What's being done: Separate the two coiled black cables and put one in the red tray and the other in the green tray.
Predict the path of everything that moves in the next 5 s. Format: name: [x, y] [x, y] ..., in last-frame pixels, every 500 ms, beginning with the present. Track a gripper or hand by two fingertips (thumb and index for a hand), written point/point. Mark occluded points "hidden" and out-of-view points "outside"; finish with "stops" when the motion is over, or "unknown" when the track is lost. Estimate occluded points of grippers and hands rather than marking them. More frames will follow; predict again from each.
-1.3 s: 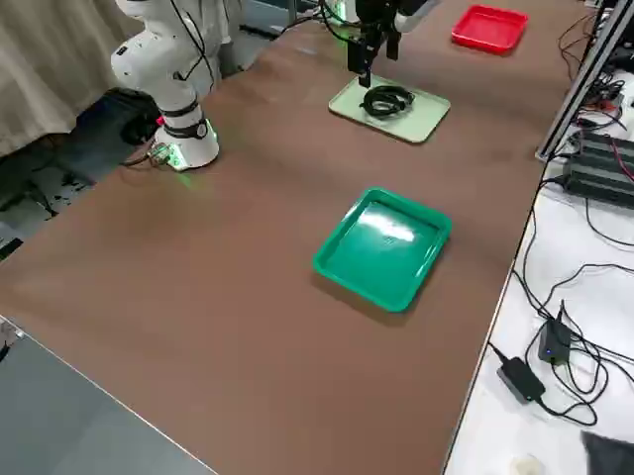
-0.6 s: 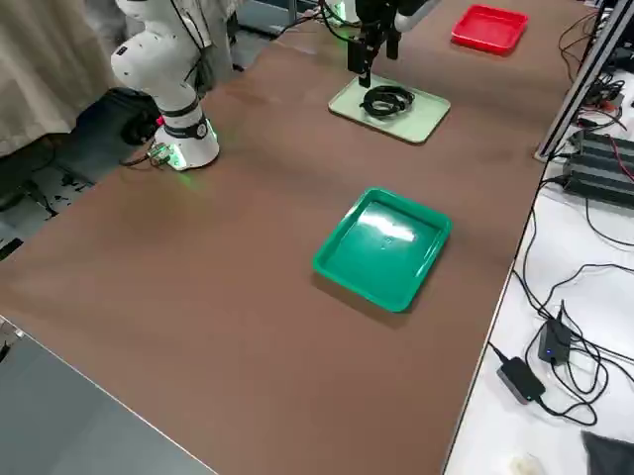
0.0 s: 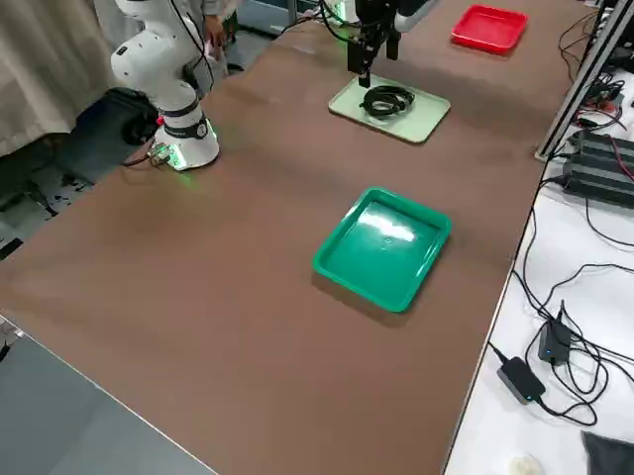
thick coiled black cable: [389, 100] [389, 100] [389, 100] [389, 100] [389, 100] [391, 100] [394, 101] [400, 76] [406, 56] [409, 52] [412, 49]
left gripper: [365, 85]/[392, 58] [364, 92]/[391, 66] [364, 100]/[390, 74] [364, 107]/[389, 81] [355, 114]/[382, 91] [359, 111]/[378, 96] [367, 105]/[374, 99] [372, 90]/[377, 86] [378, 78]/[383, 74] [388, 77]/[393, 73] [397, 75]/[401, 71]
right gripper: outside outside outside [402, 88]/[422, 85] [401, 97]/[414, 96] [404, 98]/[413, 98] [407, 97]/[414, 97] [413, 66]/[419, 66] [417, 42]/[422, 42] [416, 37]/[421, 37] [415, 33]/[420, 33]
human hand: [224, 43]/[217, 52] [220, 36]/[213, 45] [216, 30]/[209, 37] [212, 24]/[205, 30] [210, 19]/[204, 25] [209, 19]/[203, 24] [208, 20]/[202, 25] [210, 21]/[204, 26] [212, 22]/[206, 28] outside outside

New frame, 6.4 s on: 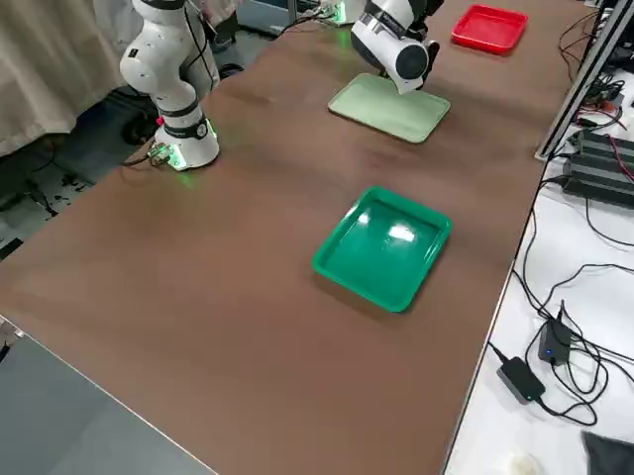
thick coiled black cable: [414, 49] [429, 38] [444, 26] [460, 16] [477, 14] [494, 12] [499, 14] [497, 20] [495, 26] stops
left gripper: [400, 74]/[405, 70] [393, 112]/[398, 108] [386, 150]/[391, 146] [380, 185]/[386, 180] [377, 211]/[389, 200] [374, 237]/[393, 221] [371, 213]/[394, 192] [367, 155]/[393, 131] [364, 97]/[392, 70] [362, 79]/[390, 52] [359, 72]/[388, 46]

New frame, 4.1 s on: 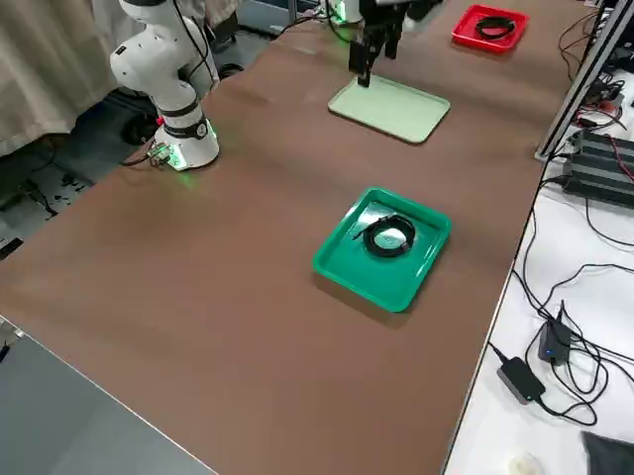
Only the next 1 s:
left gripper: [364, 85]/[391, 57] [361, 78]/[389, 51] [359, 70]/[387, 44]

